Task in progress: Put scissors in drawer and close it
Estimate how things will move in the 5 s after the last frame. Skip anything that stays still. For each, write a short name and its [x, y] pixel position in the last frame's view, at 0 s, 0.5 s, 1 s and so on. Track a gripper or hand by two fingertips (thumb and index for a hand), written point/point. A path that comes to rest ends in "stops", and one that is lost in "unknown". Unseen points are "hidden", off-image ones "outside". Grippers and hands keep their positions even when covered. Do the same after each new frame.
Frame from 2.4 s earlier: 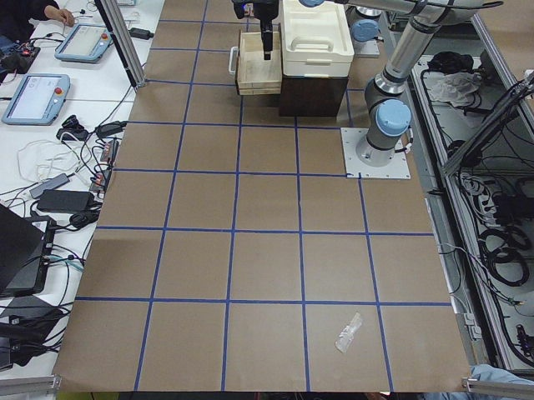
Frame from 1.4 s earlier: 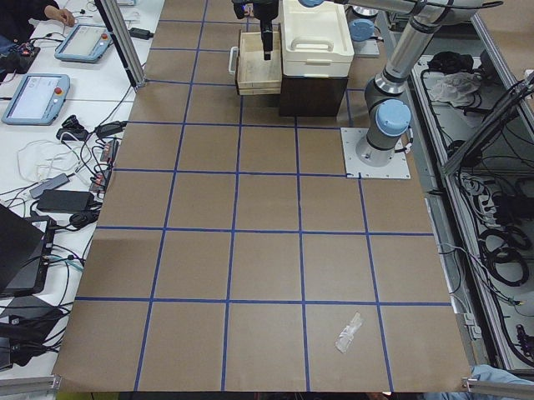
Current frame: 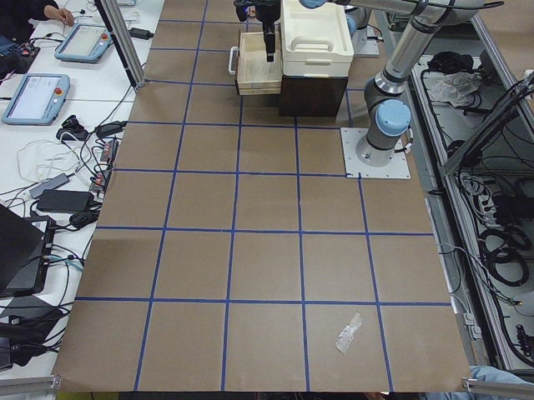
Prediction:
robot's right gripper: outside outside [241, 5]/[256, 5] [243, 8]/[258, 7] [246, 11]/[260, 9] [249, 11]/[256, 10] [250, 7]/[252, 7] [249, 3]/[249, 3] [245, 2]/[253, 1] [240, 3]/[255, 1] [239, 6]/[253, 5]

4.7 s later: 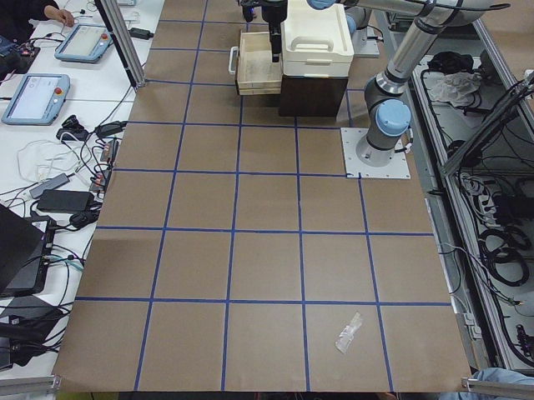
orange-handled scissors: [252, 12] [252, 12] [252, 12] [252, 13] [251, 13] [250, 13] [250, 16] [249, 19] [249, 21] [246, 34] [246, 45]
robot's right gripper: [238, 5]/[253, 3] [239, 7]/[253, 7] [242, 10]/[251, 10] [243, 11]/[249, 10] [243, 9]/[248, 9] [240, 1]/[246, 1] outside outside/[240, 0] [241, 20]/[248, 21] [238, 41]/[246, 42] [240, 45]/[248, 45]

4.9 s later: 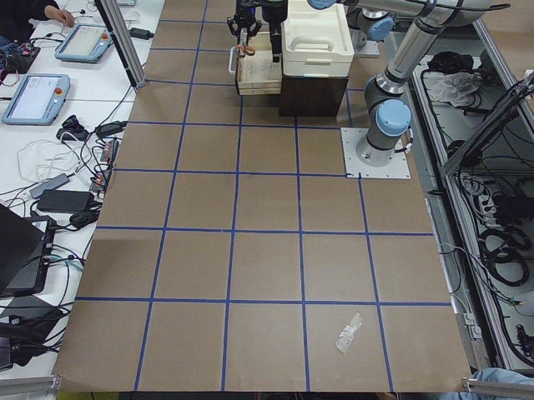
orange-handled scissors: [244, 44] [250, 47] [255, 50] [258, 53] [260, 56] [261, 59] [262, 63] stops
human hand: [67, 23]/[73, 26] [67, 23]/[73, 26] [67, 23]/[73, 26] [67, 23]/[73, 26] [67, 23]/[73, 26] [66, 24]/[72, 26] [66, 24]/[71, 26] [64, 24]/[70, 27] [62, 25]/[68, 29] [59, 26]/[65, 31] [58, 28]/[64, 33]
robot's left gripper: [276, 63]/[274, 47] [276, 63]/[274, 47] [276, 63]/[274, 47] [276, 63]/[275, 47] [276, 63]/[274, 47] [276, 63]/[274, 47] [276, 63]/[274, 47] [276, 63]/[274, 47] [269, 64]/[267, 49] [249, 61]/[248, 46] [230, 61]/[228, 48]
robot's right gripper: [239, 45]/[246, 46] [246, 45]/[253, 46] [251, 50]/[258, 51] [254, 54]/[261, 54] [257, 57]/[264, 56] [256, 61]/[263, 61] [256, 63]/[268, 62] [248, 51]/[268, 50] [241, 24]/[261, 22] outside outside

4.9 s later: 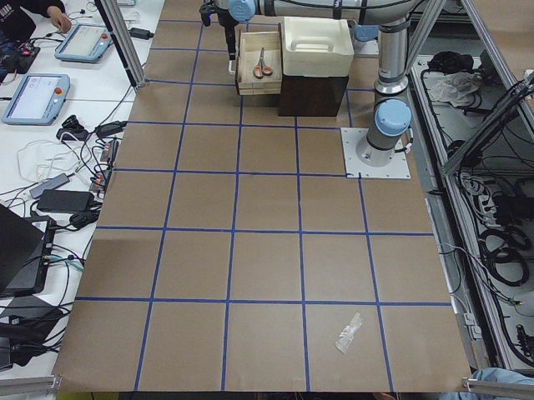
orange-handled scissors: [262, 65] [262, 65] [262, 65] [269, 64] [278, 62] [285, 62] hidden hidden hidden hidden hidden
wooden drawer with white handle: [259, 62] [259, 62] [259, 62] [268, 61] [278, 60] [286, 58] [290, 60] [294, 61] [298, 62] stops
human hand: [58, 28]/[63, 33] [61, 28]/[67, 33] [60, 28]/[66, 32] [42, 21]/[49, 25] [21, 15]/[30, 18] [27, 29]/[34, 30] [26, 29]/[34, 30] [26, 29]/[33, 31] [26, 29]/[33, 30] [27, 29]/[34, 29] outside
robot's left gripper: [233, 61]/[231, 47] [222, 67]/[221, 55] [226, 75]/[226, 63] [235, 74]/[235, 62] [248, 70]/[246, 59] [257, 71]/[255, 60] [250, 72]/[248, 60] [255, 69]/[253, 58] [268, 71]/[266, 60] [271, 71]/[268, 60] [251, 65]/[249, 52]

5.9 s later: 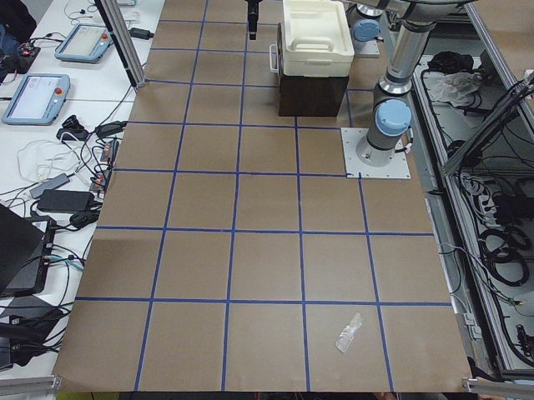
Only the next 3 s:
robot's left gripper: [254, 41]/[254, 25] [268, 52]/[268, 36] stops

